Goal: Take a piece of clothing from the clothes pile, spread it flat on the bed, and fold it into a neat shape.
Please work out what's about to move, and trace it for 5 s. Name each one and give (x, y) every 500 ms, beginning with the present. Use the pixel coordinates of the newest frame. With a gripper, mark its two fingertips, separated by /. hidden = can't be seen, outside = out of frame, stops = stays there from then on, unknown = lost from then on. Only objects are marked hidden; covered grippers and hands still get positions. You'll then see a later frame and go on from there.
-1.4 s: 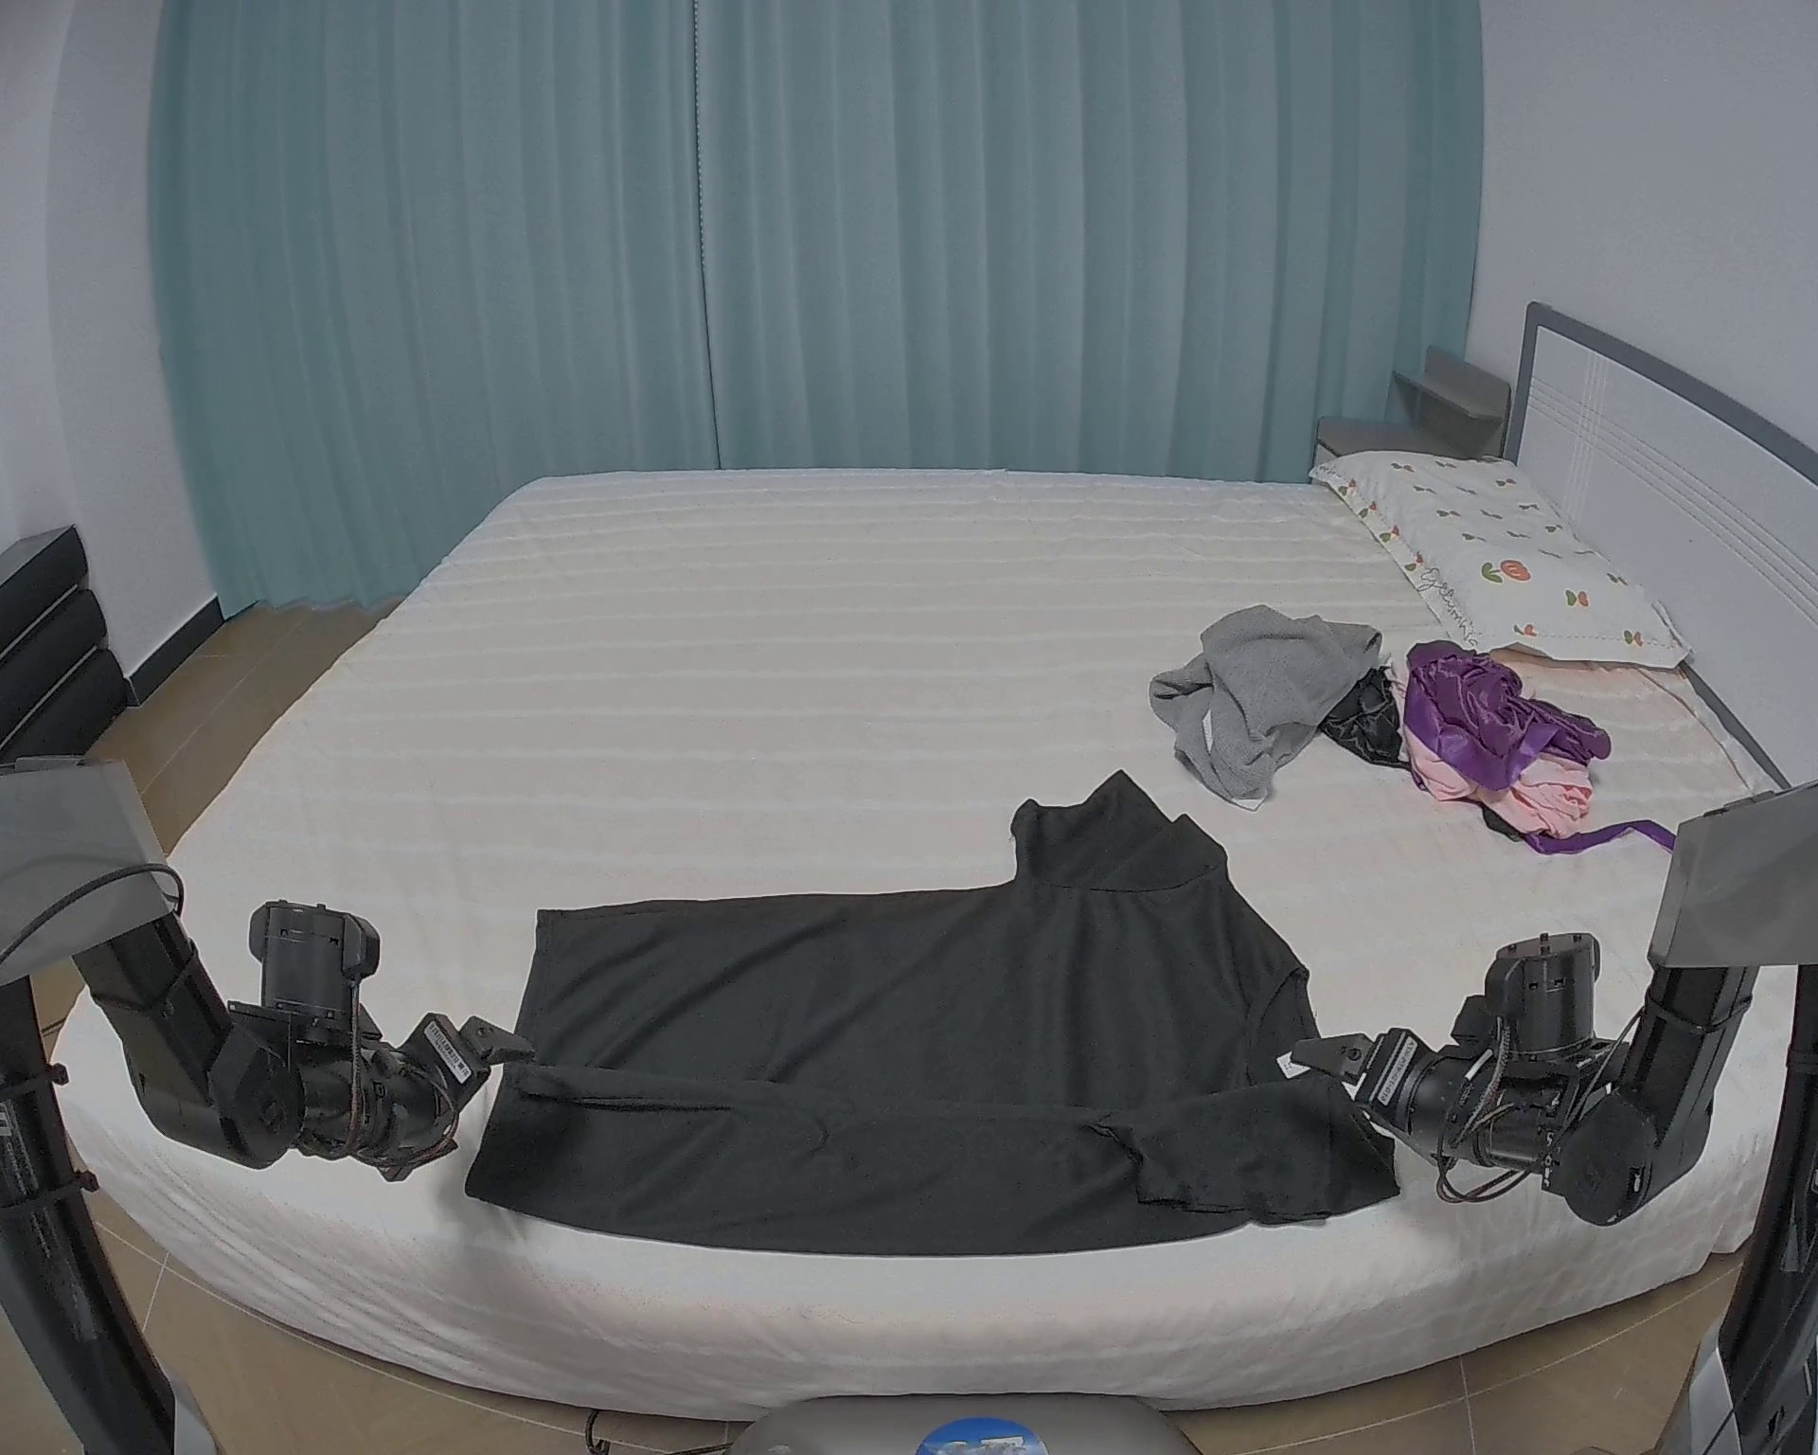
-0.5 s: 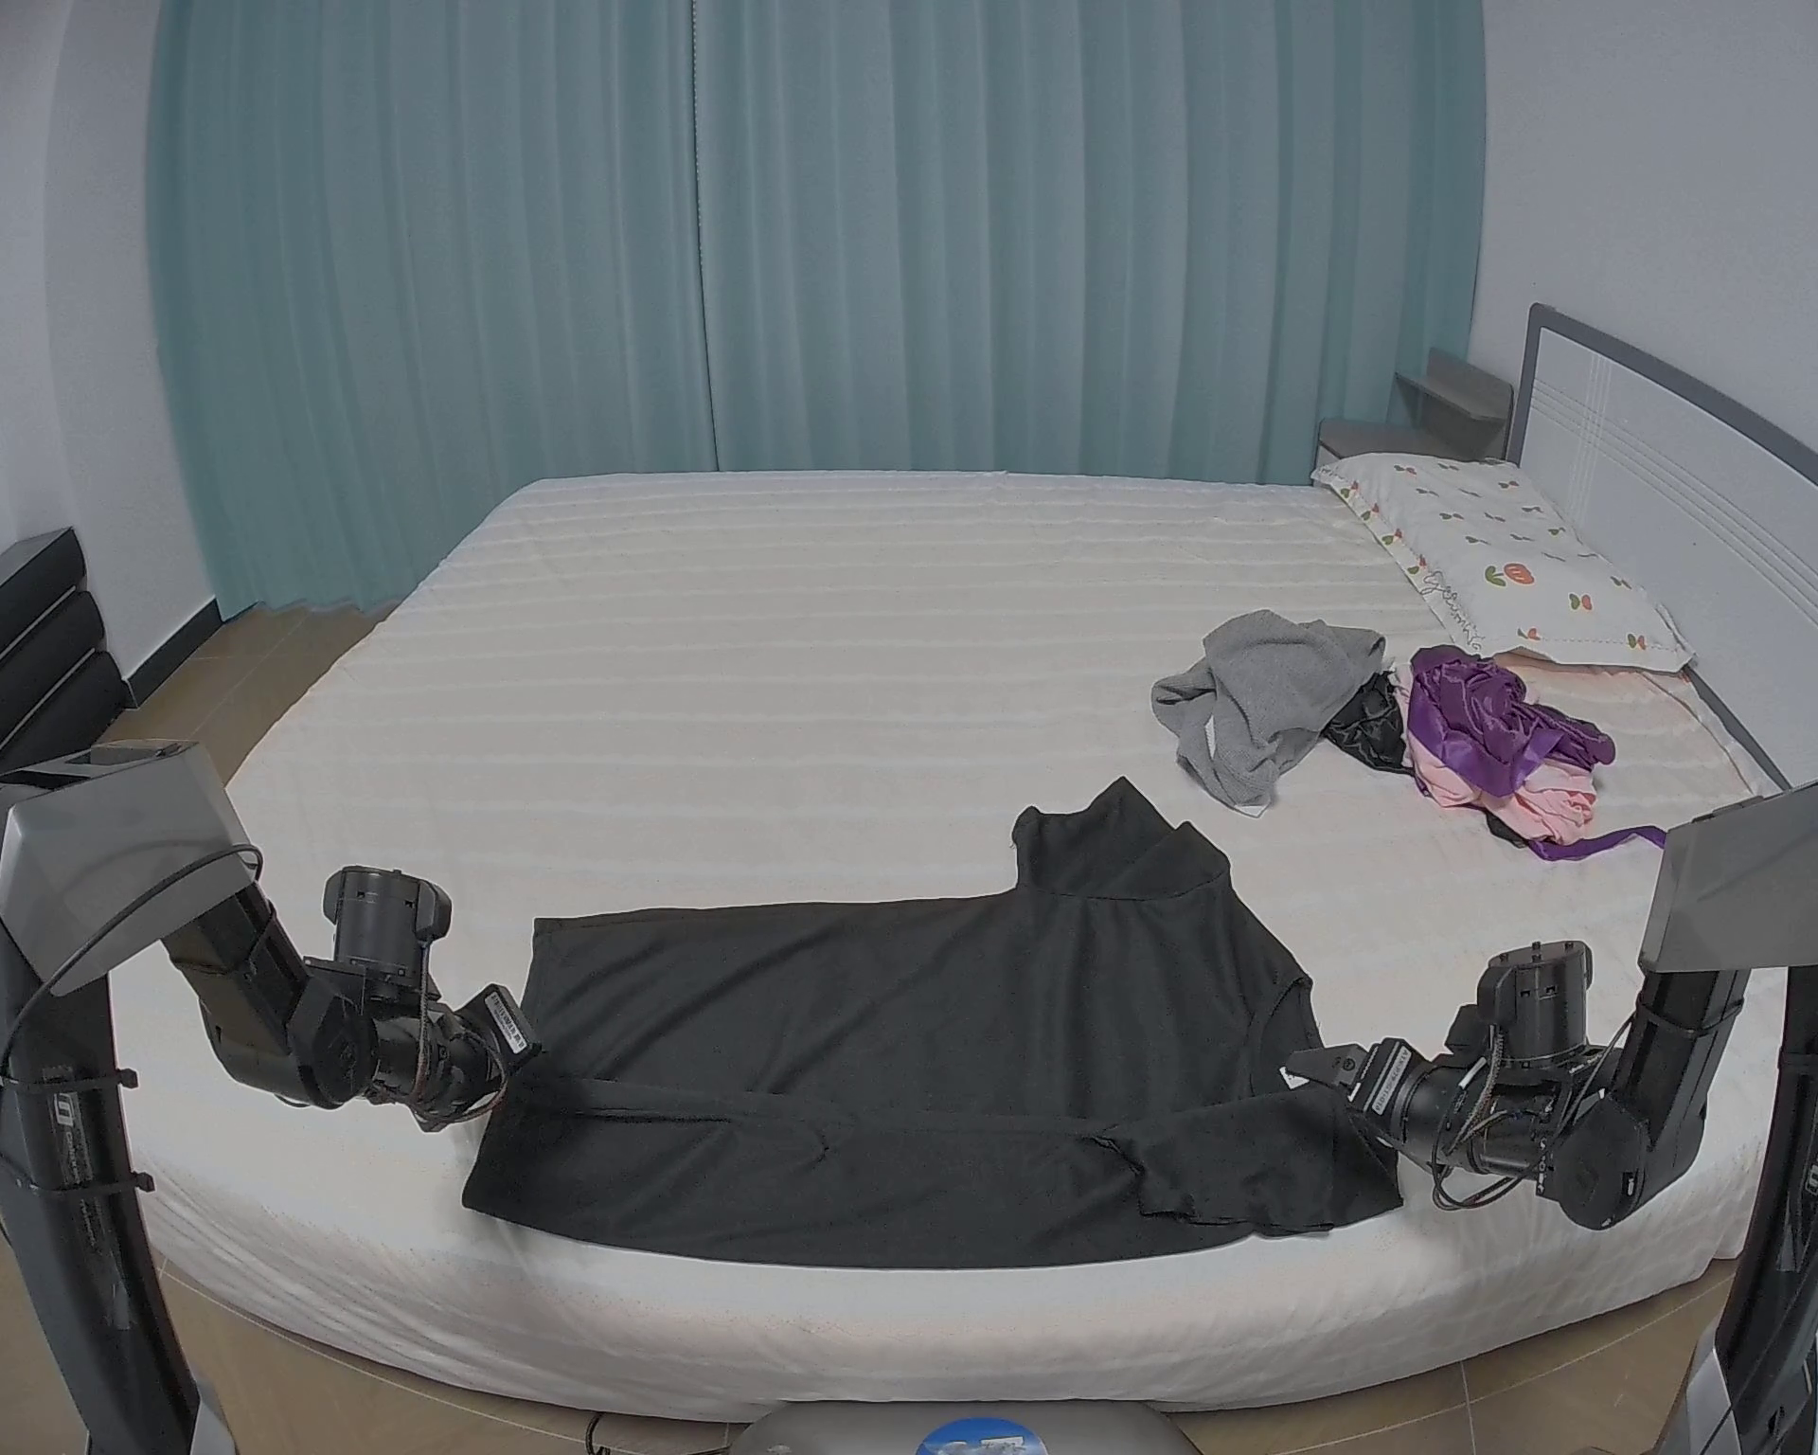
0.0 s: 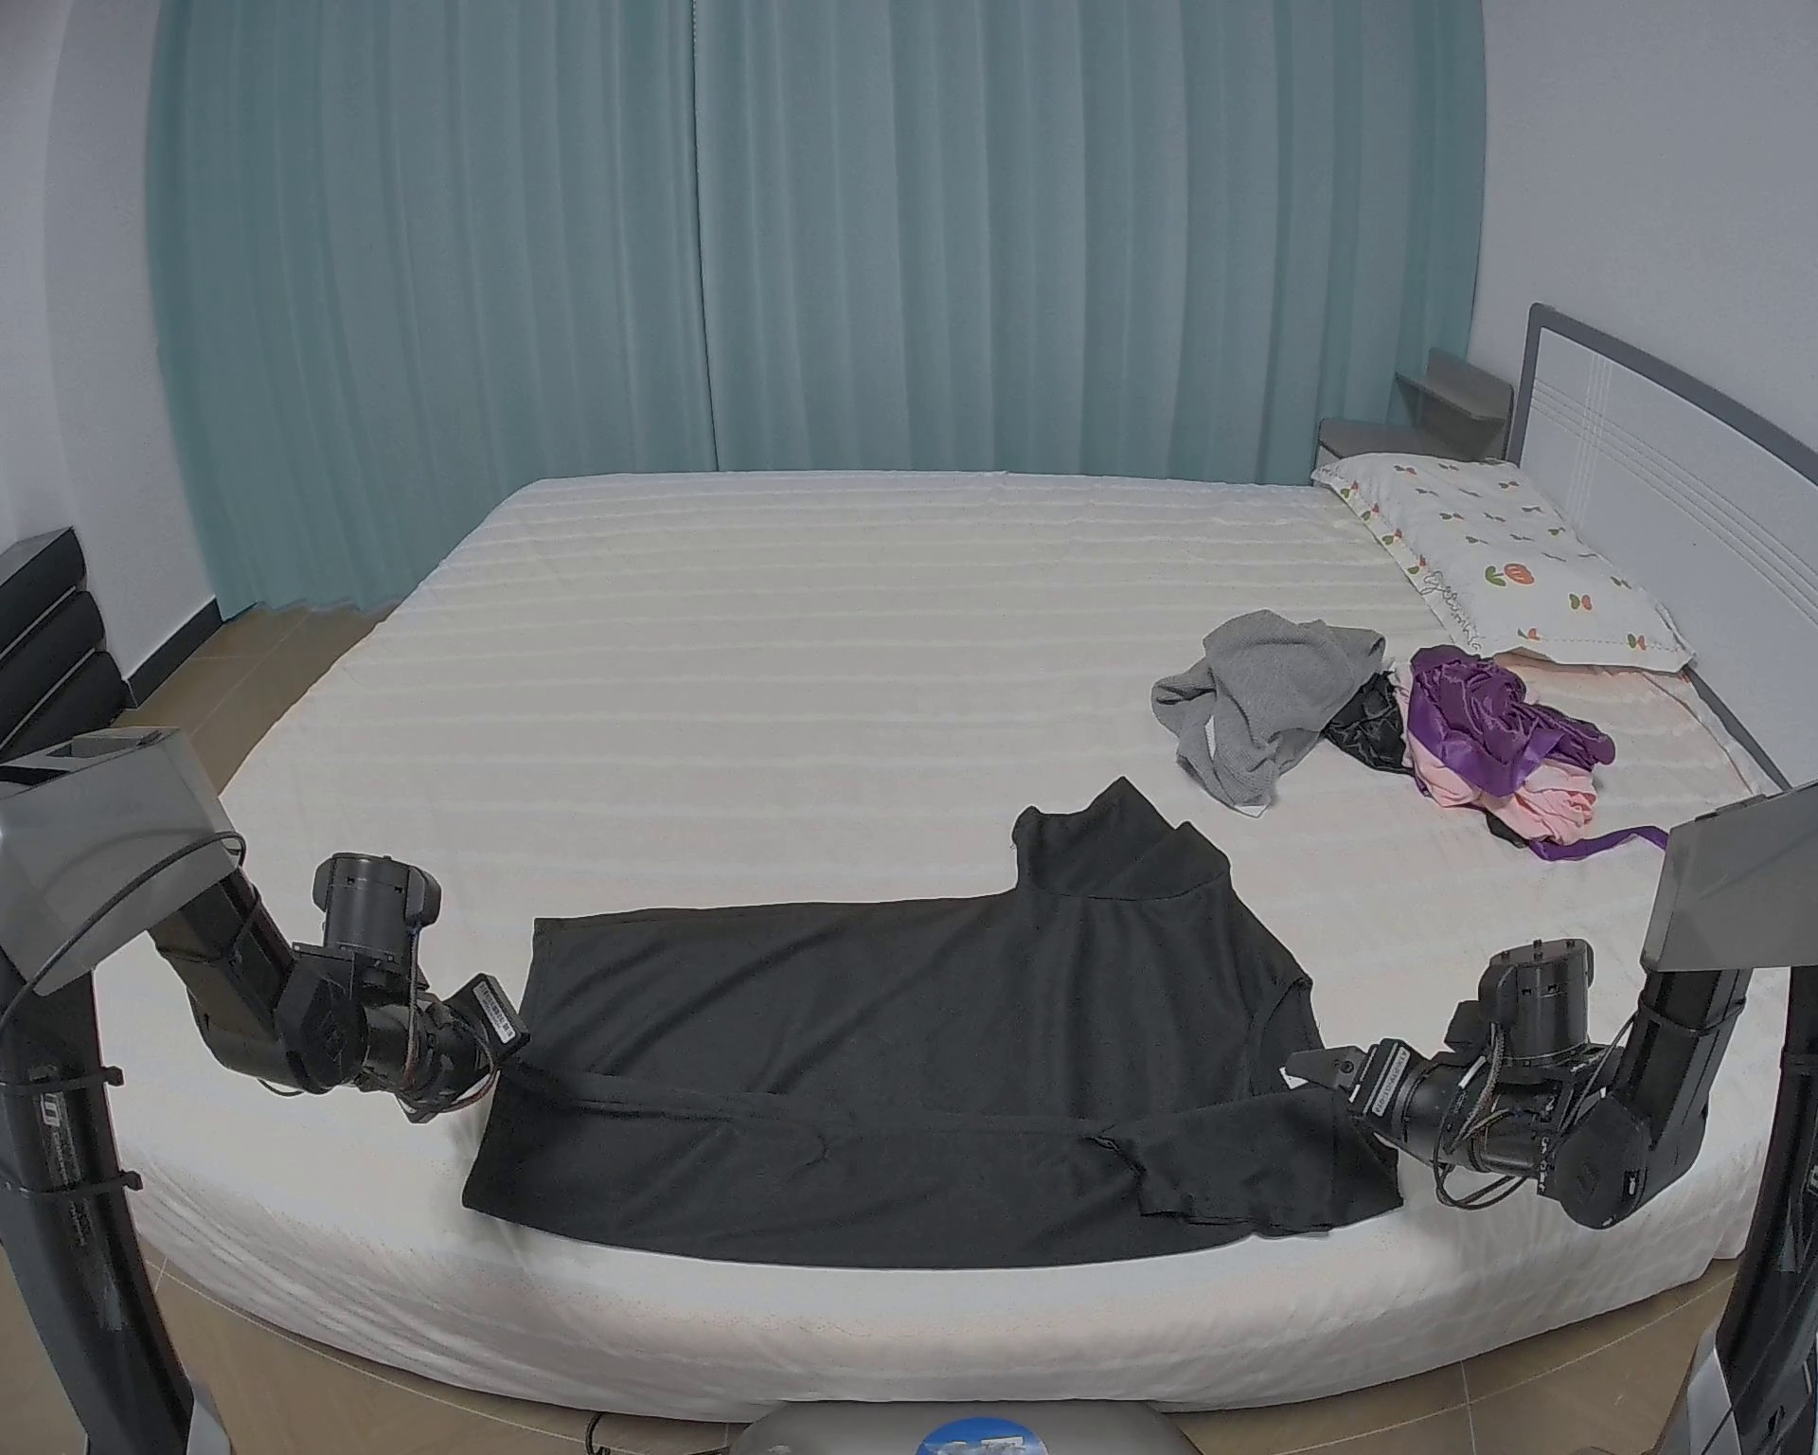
robot's left gripper: (511, 1061)/(516, 1057) (487, 1050)/(493, 1046) (483, 1047)/(488, 1043) (478, 1055)/(484, 1051) (456, 1069)/(461, 1065) (425, 1083)/(430, 1078) (391, 1112)/(396, 1108) (395, 1133)/(401, 1130) (424, 1110)/(430, 1106) (453, 1103)/(459, 1099) (477, 1103)/(483, 1100)
robot's right gripper: (1292, 1066)/(1373, 1119) (1273, 1073)/(1355, 1101) (1252, 1064)/(1333, 1084) (1300, 1099)/(1305, 1100) (1353, 1079)/(1357, 1080) (1390, 1076)/(1394, 1077) (1395, 1098)/(1399, 1098) (1385, 1101)/(1389, 1102) (1362, 1074)/(1366, 1075) (1329, 1058)/(1333, 1059) (1297, 1055)/(1301, 1057)

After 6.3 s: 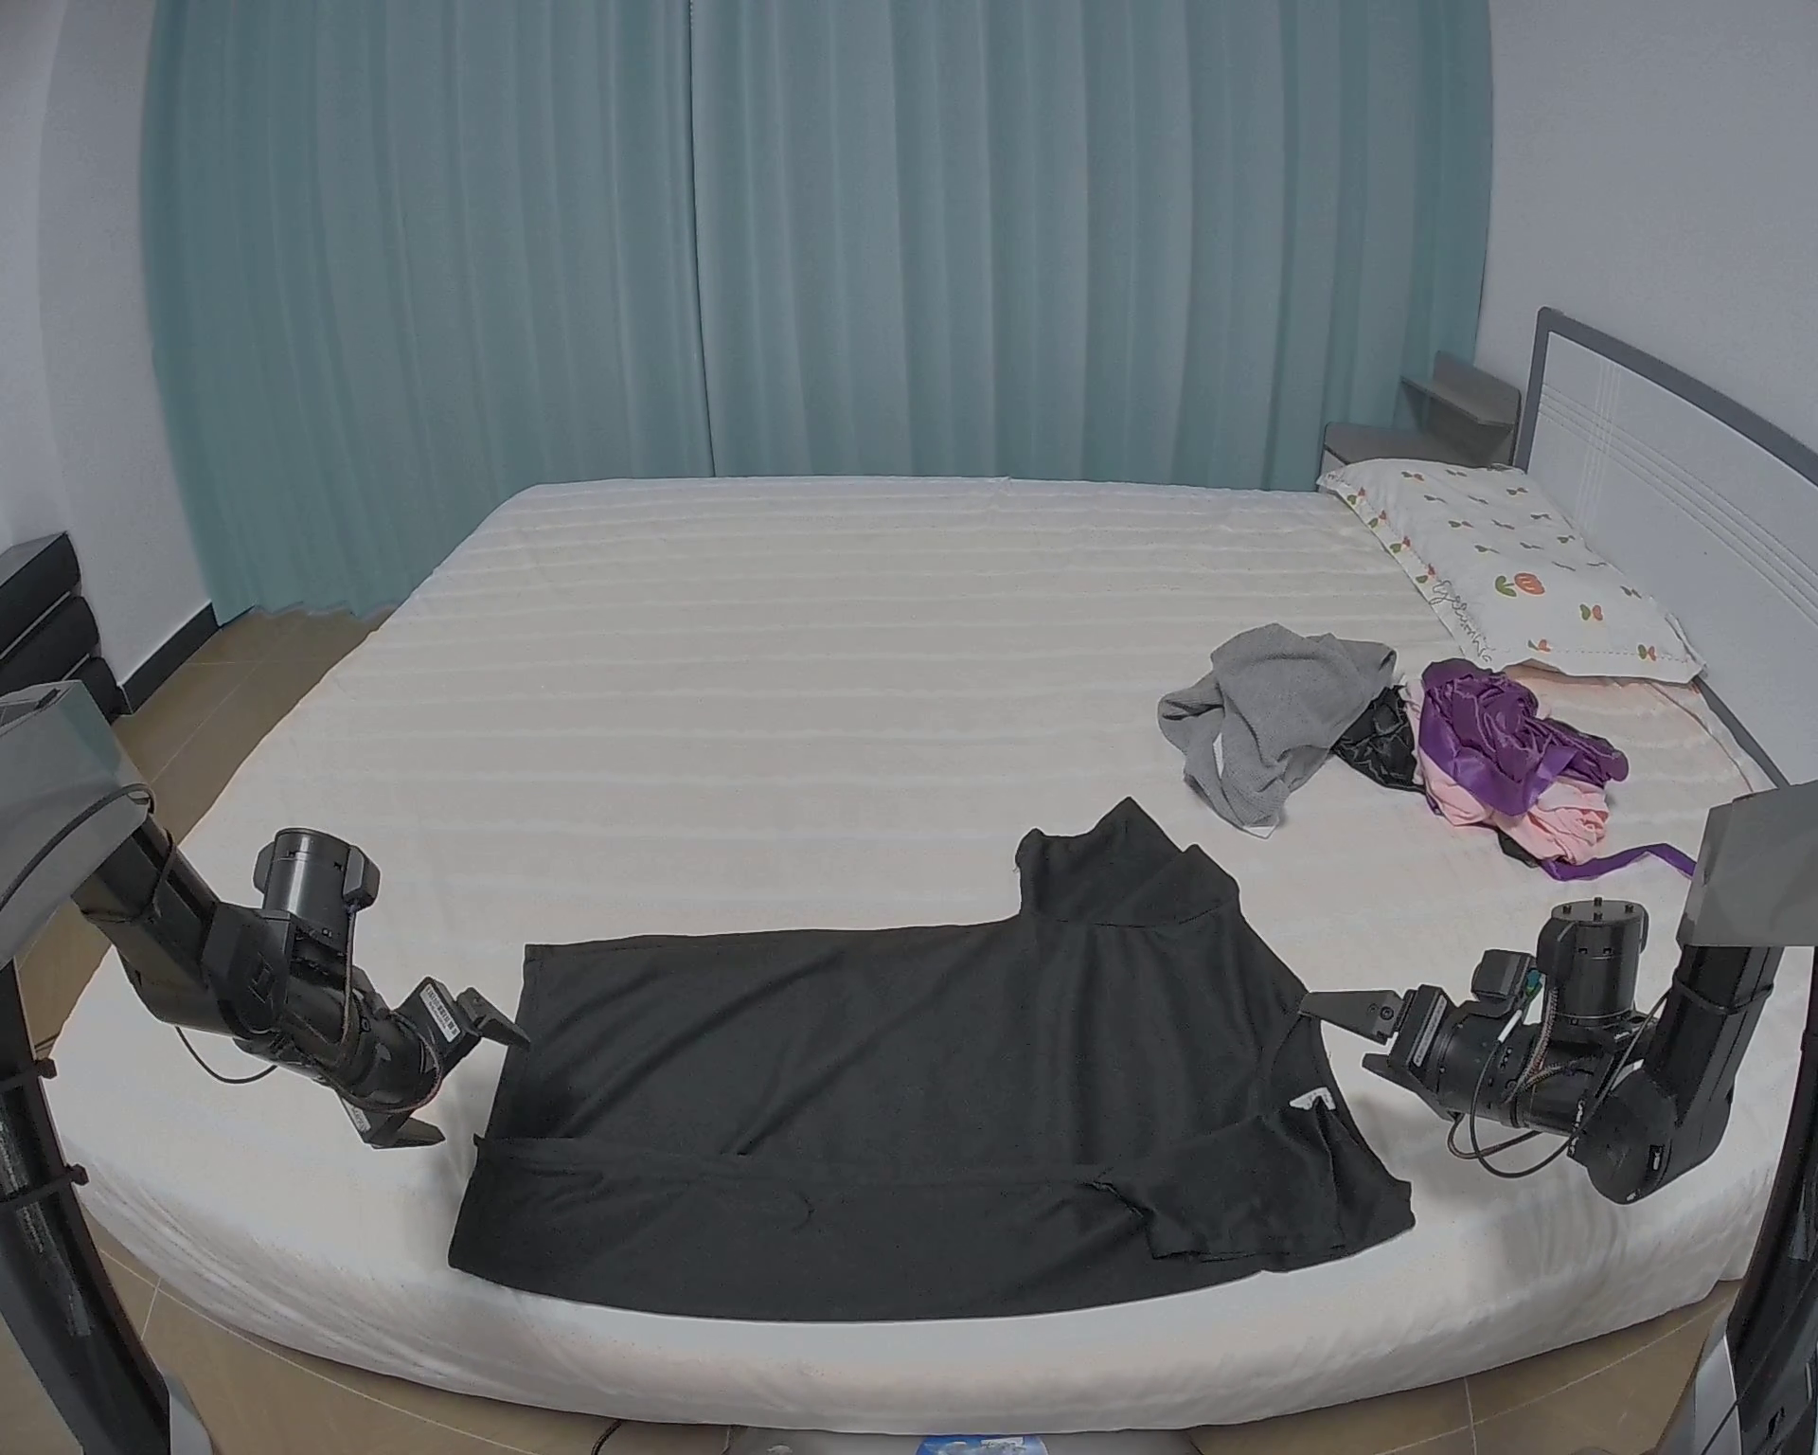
robot's left gripper: (441, 1134)/(524, 1048) (427, 1133)/(504, 1041) (443, 1092)/(521, 1001) (513, 998)/(593, 919) (547, 951)/(625, 887) (553, 972)/(617, 920) (575, 942)/(579, 938) (558, 902)/(561, 897) (547, 895)/(550, 891) stops
robot's right gripper: (1307, 1005)/(1367, 1061) (1299, 1031)/(1361, 1086) (1295, 1037)/(1357, 1091) (1286, 1044)/(1349, 1095) (1279, 1045)/(1343, 1096) (1272, 1033)/(1335, 1083) (1249, 962)/(1313, 1013) (1213, 854)/(1286, 902) (1200, 838)/(1278, 871) (1237, 880)/(1245, 883) (1257, 867)/(1261, 869)

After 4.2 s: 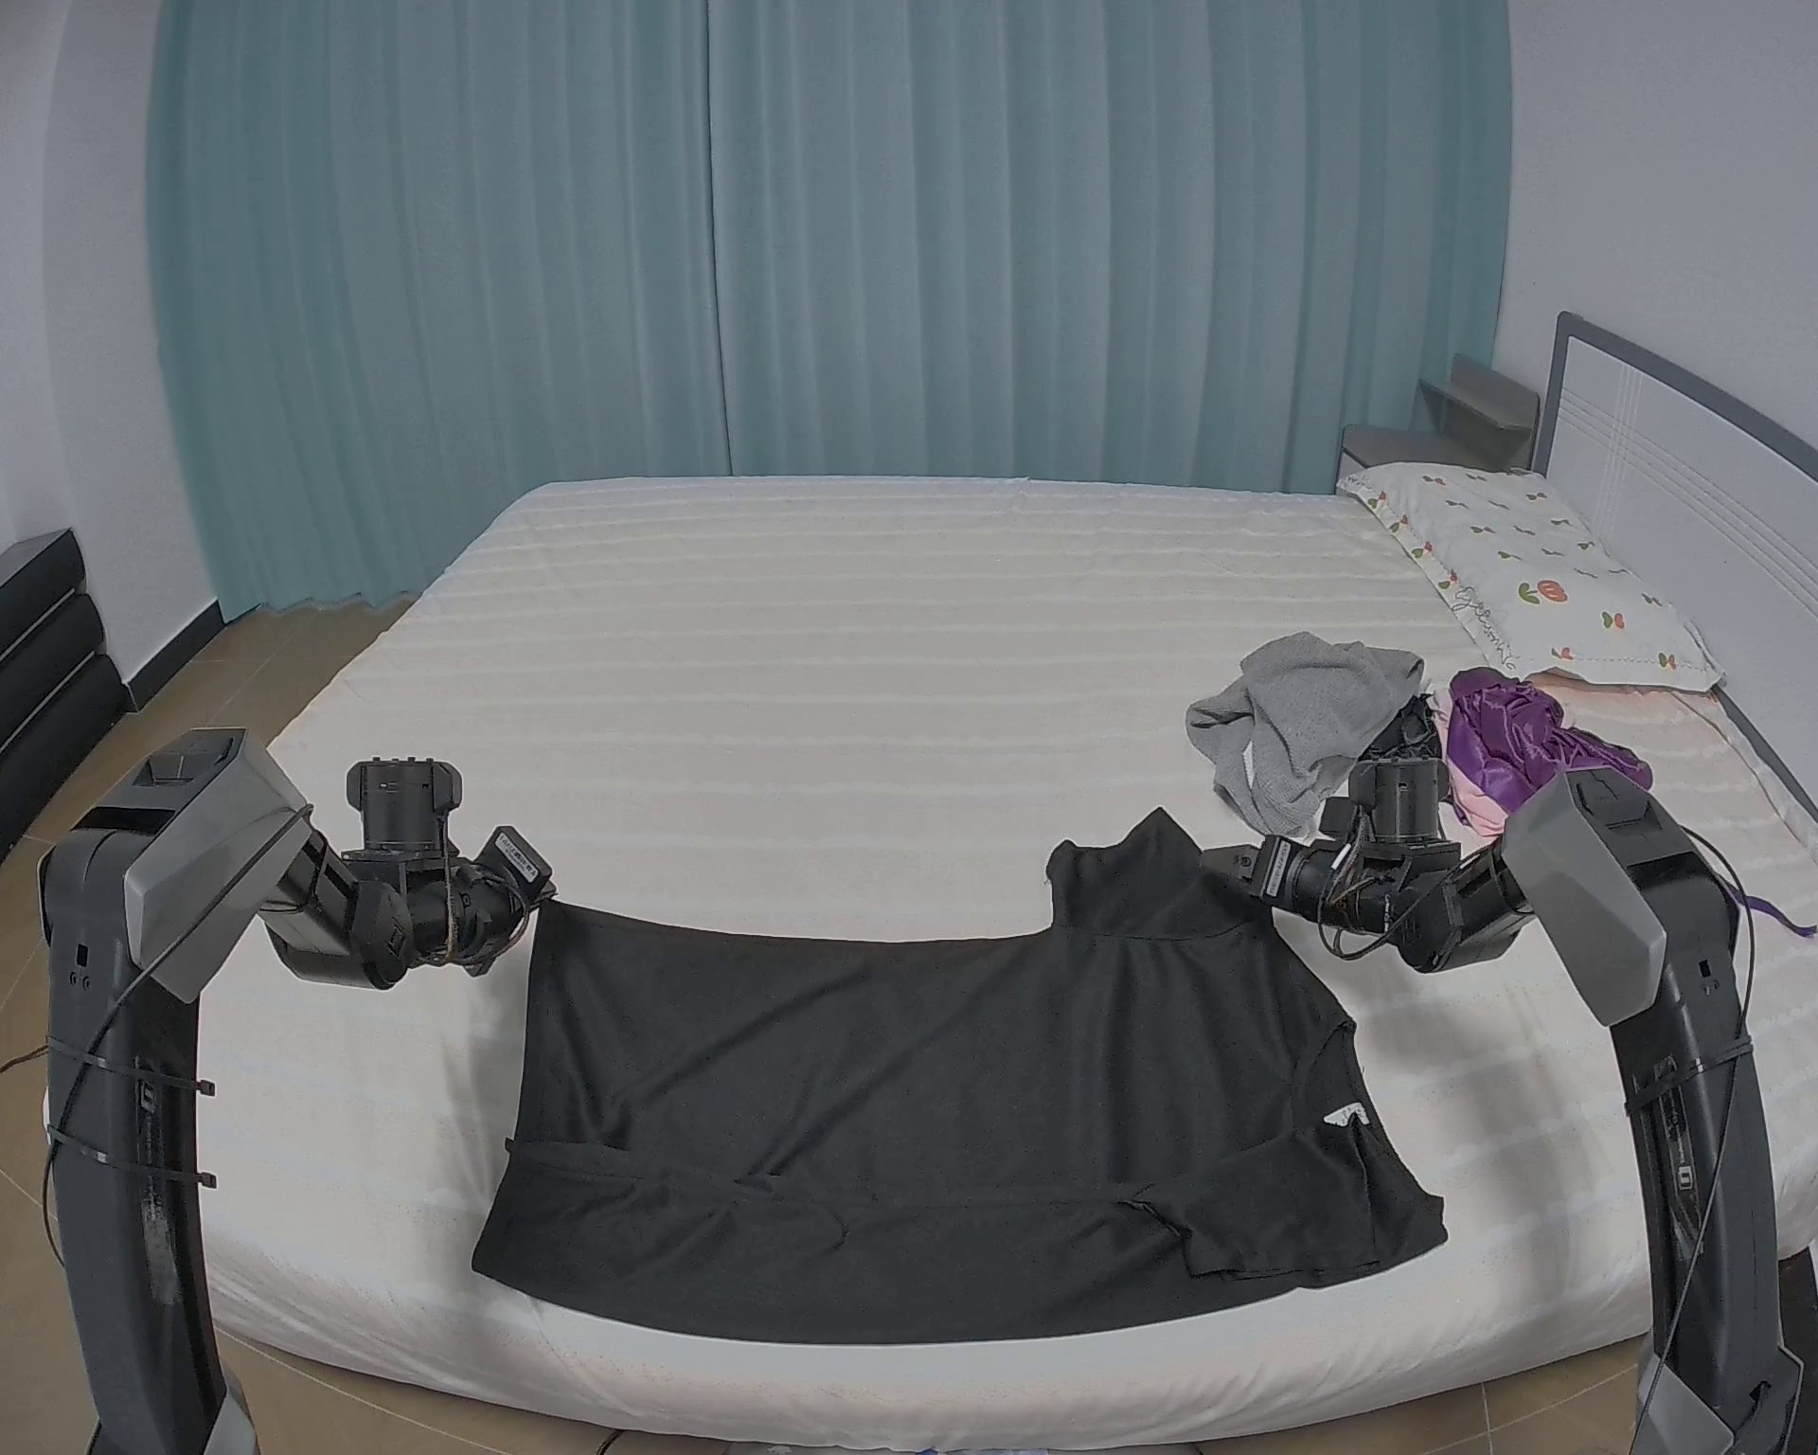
black T-shirt: (974, 1114) (974, 1113) (965, 1102) (953, 1098) (950, 1101) (951, 1106) (952, 1113) (953, 1141) (954, 1159) (953, 1155) (949, 1140)
robot's left gripper: (546, 896)/(550, 891) (545, 892)/(548, 887) (529, 877)/(532, 872) (503, 855)/(506, 850) (498, 856)/(501, 851) (505, 893)/(509, 889) (507, 898)/(511, 893) (509, 945)/(513, 941) (499, 995)/(503, 991) (491, 926)/(495, 921) (514, 884)/(517, 879)
robot's right gripper: (1206, 860)/(1275, 888) (1243, 878)/(1247, 880) (1274, 854)/(1278, 856) (1289, 837)/(1293, 839) (1279, 838)/(1283, 840) (1287, 850)/(1291, 852) (1297, 866)/(1301, 868) (1316, 917)/(1319, 919) (1357, 977)/(1361, 978) (1361, 935)/(1364, 936) (1327, 894)/(1332, 895)

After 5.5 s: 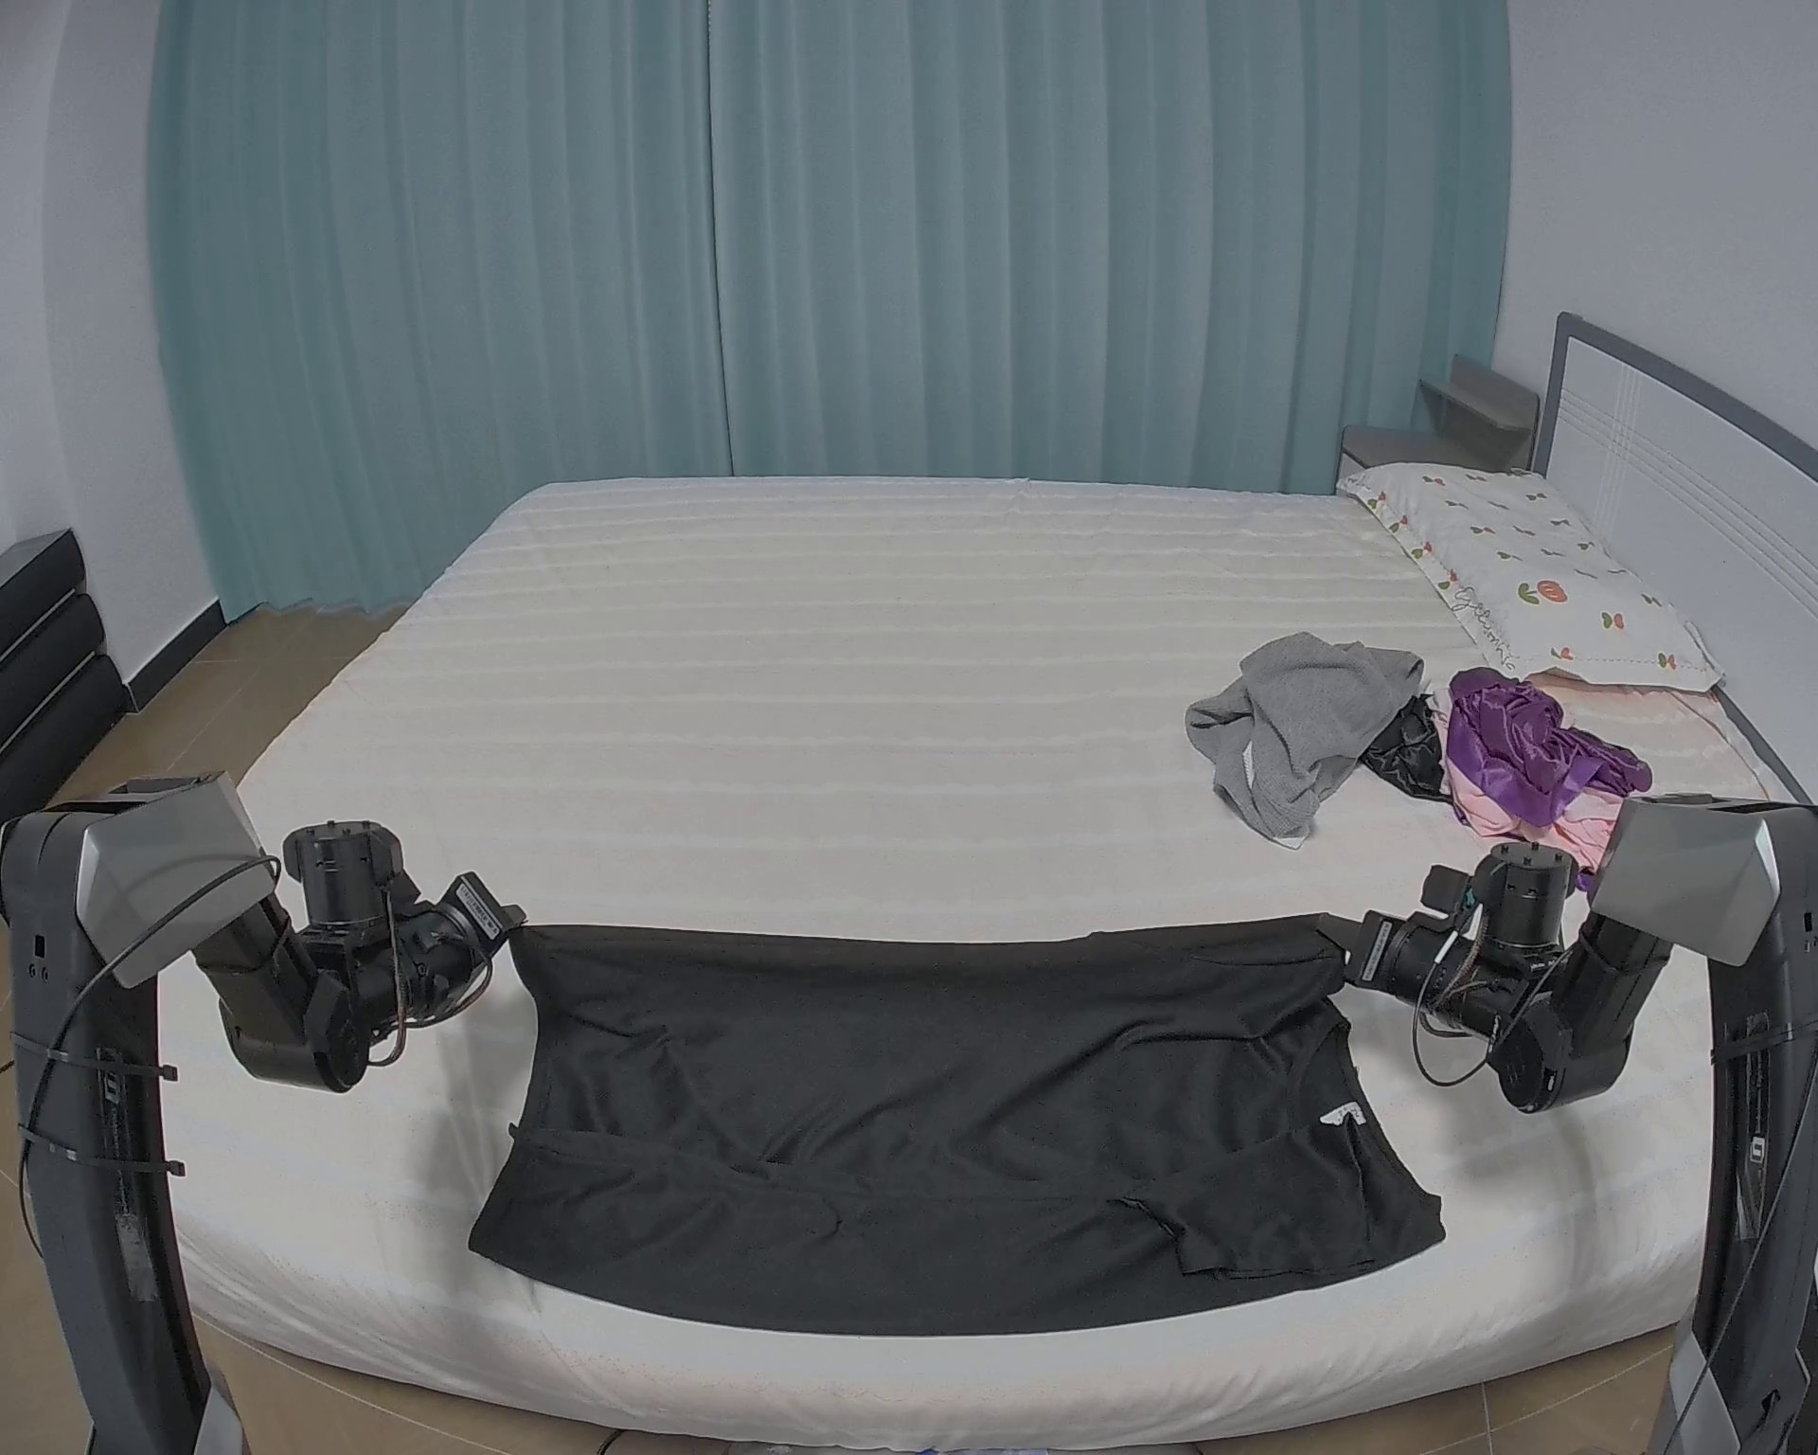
black T-shirt: (946, 1125) (953, 1152) (960, 1179) stops
robot's left gripper: (516, 920)/(519, 916) (495, 983)/(498, 979) (470, 1036)/(473, 1033) (476, 1087)/(481, 1084) (447, 1109)/(523, 1066) (493, 1056)/(572, 1000) (520, 1037)/(567, 1011) (529, 1026)/(534, 1023) (518, 1018)/(522, 1014) (514, 1017)/(518, 1012) (541, 1012)/(546, 1008)
robot's right gripper: (1326, 923)/(1330, 924) (1344, 1001)/(1348, 1001) (1372, 1078)/(1376, 1078) (1369, 1118)/(1374, 1118) (1348, 1058)/(1408, 1080) (1342, 1005)/(1402, 1046) (1320, 1004)/(1381, 1048) (1329, 1027)/(1335, 1031) (1351, 978)/(1354, 980) (1336, 970)/(1379, 1002) (1329, 967)/(1391, 1014)

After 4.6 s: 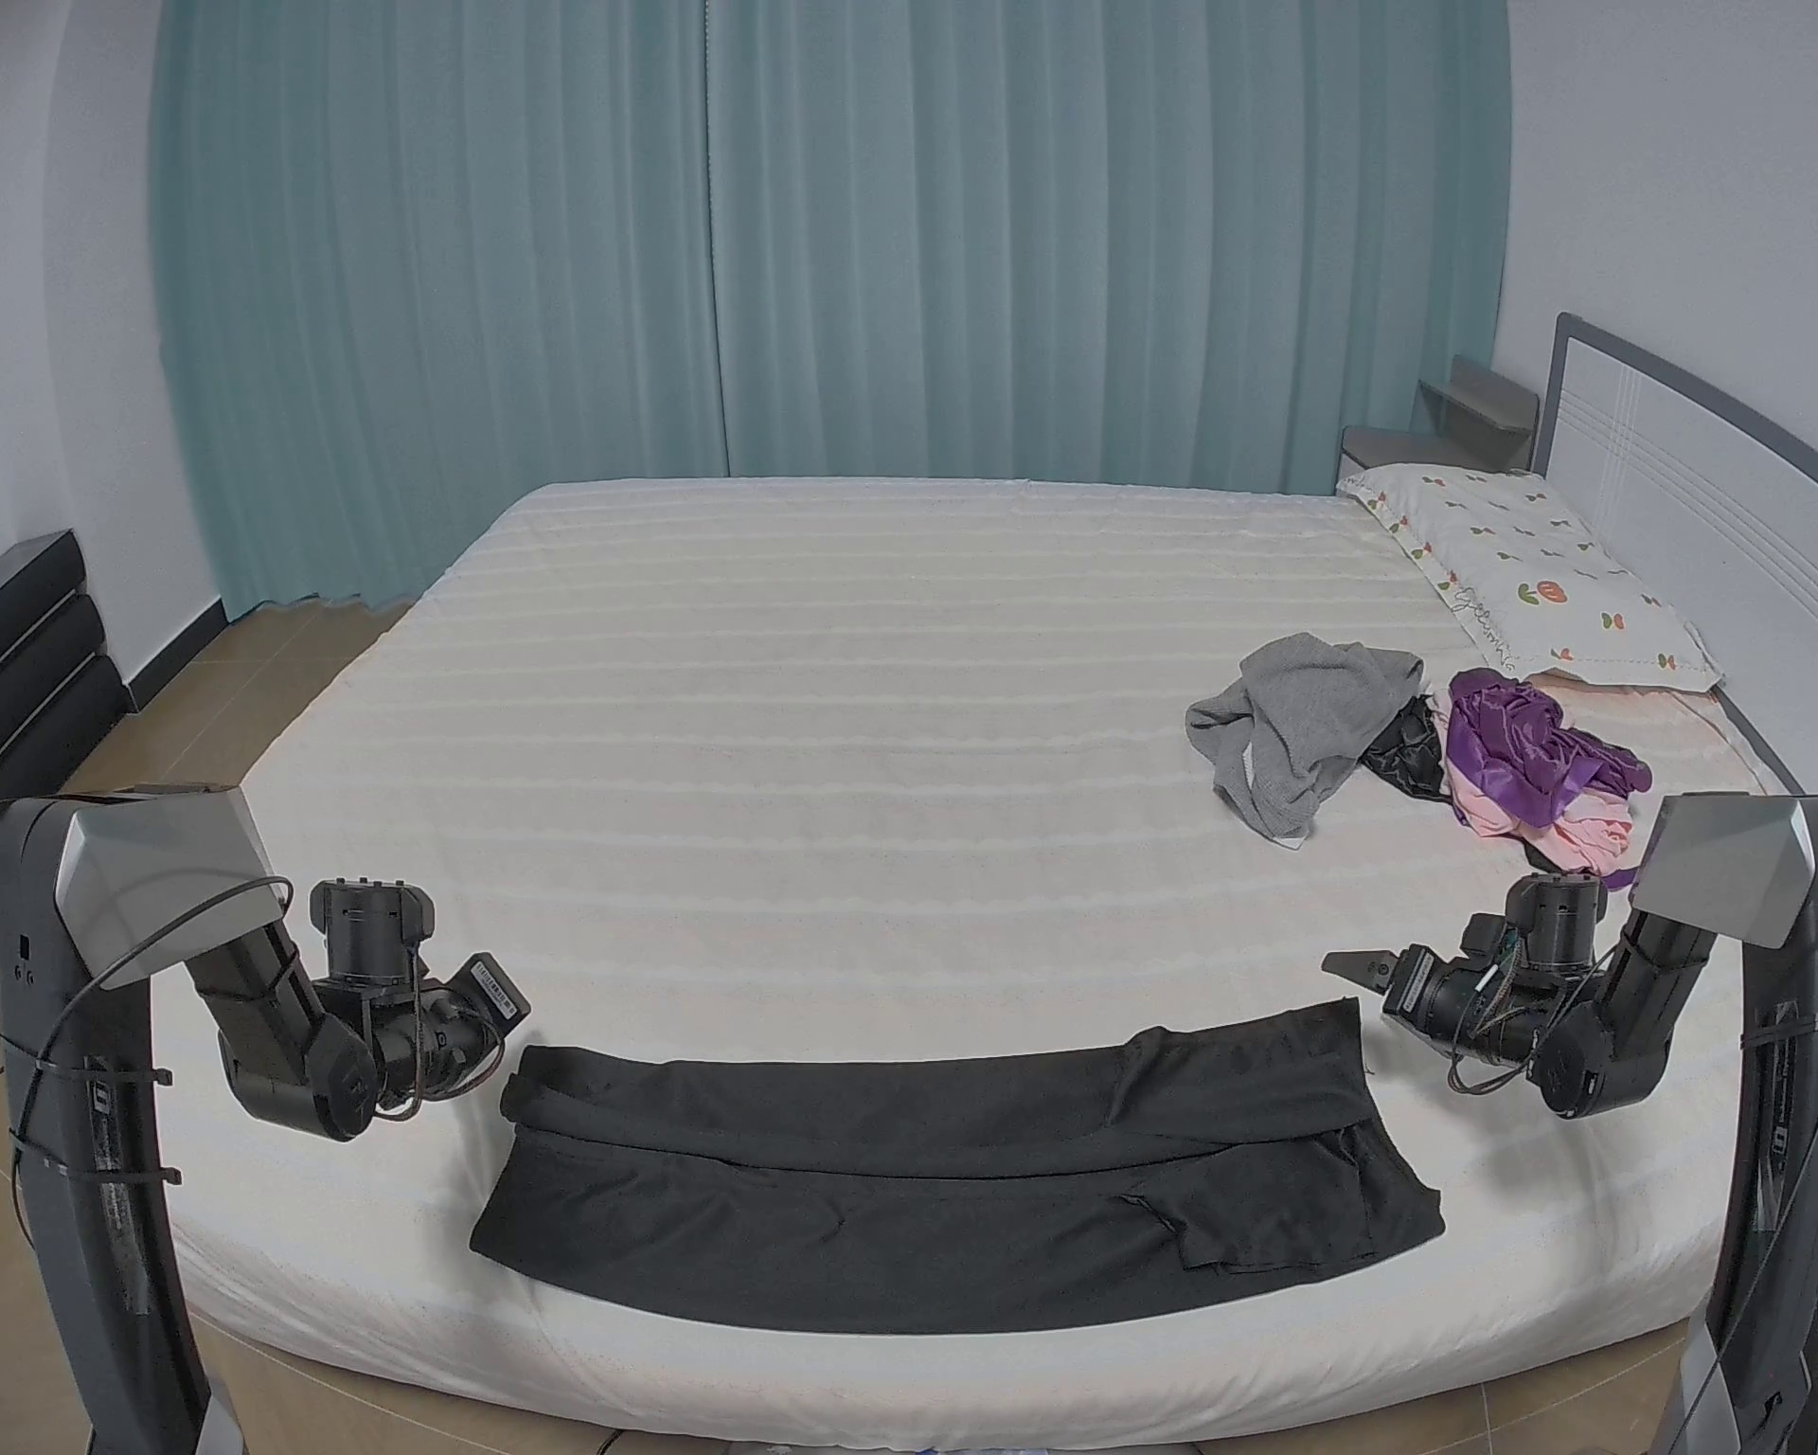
black T-shirt: (966, 1177) (966, 1177) (966, 1177) (966, 1177) (966, 1177) (966, 1174) (965, 1158) (960, 1116) stops
robot's left gripper: (515, 1015)/(519, 1011) (538, 1015)/(551, 1004) (511, 1056)/(599, 1006) (541, 1043)/(546, 1040) (526, 1045)/(531, 1041) (479, 1055)/(551, 977) (465, 1134)/(538, 1048) (464, 1180)/(551, 1105) (516, 1155)/(522, 1151) stops
robot's right gripper: (1329, 964)/(1388, 1008) (1329, 969)/(1391, 1016) (1329, 969)/(1390, 1017) (1329, 969)/(1391, 1016) (1330, 971)/(1392, 1018) (1332, 963)/(1395, 1012) (1348, 1026)/(1409, 1087) (1350, 1049)/(1409, 1115) (1365, 1104)/(1438, 1162) (1324, 1129)/(1404, 1178) (1346, 1155)/(1355, 1159)

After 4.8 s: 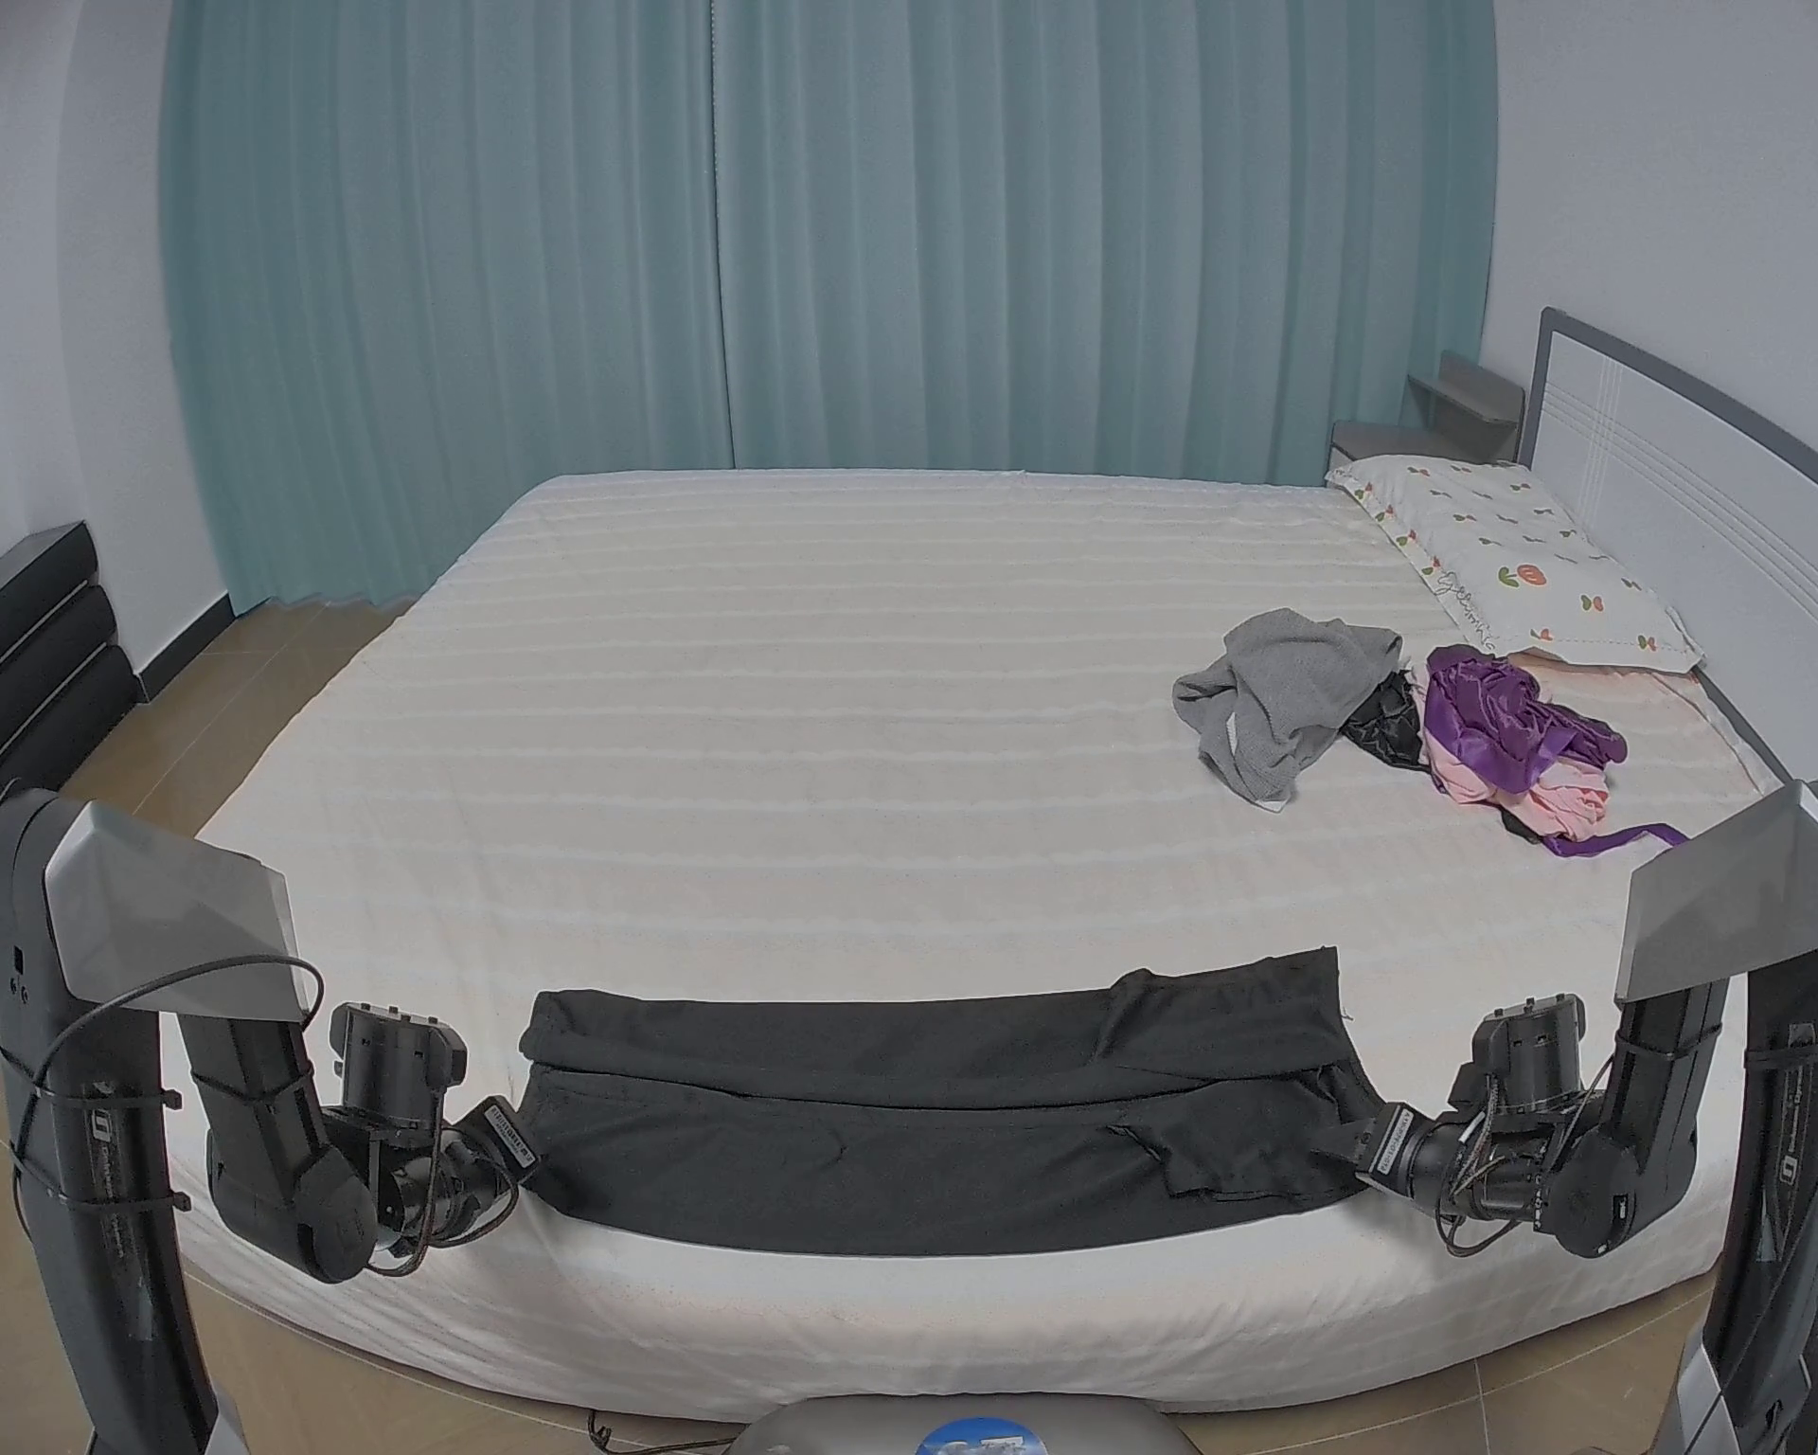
robot's left gripper: (515, 1159)/(520, 1155) (498, 1144)/(504, 1139) (476, 1126)/(482, 1122) (473, 1187)/(479, 1184) (462, 1213)/(513, 1188) (445, 1104)/(538, 1039) (527, 1063)/(546, 1050) (507, 1054)/(512, 1050) (500, 1049)/(505, 1044) (499, 1051)/(504, 1046) (503, 978)/(508, 972)
robot's right gripper: (1317, 1141)/(1379, 1176) (1364, 1144)/(1369, 1147) (1383, 1141)/(1388, 1144) (1391, 1186)/(1396, 1188) (1357, 1200)/(1418, 1218) (1379, 1065)/(1456, 1110) (1378, 1035)/(1451, 1089) (1346, 1028)/(1421, 1081) (1278, 1049)/(1364, 1104) (1317, 1063)/(1327, 1069) (1325, 964)/(1329, 968)

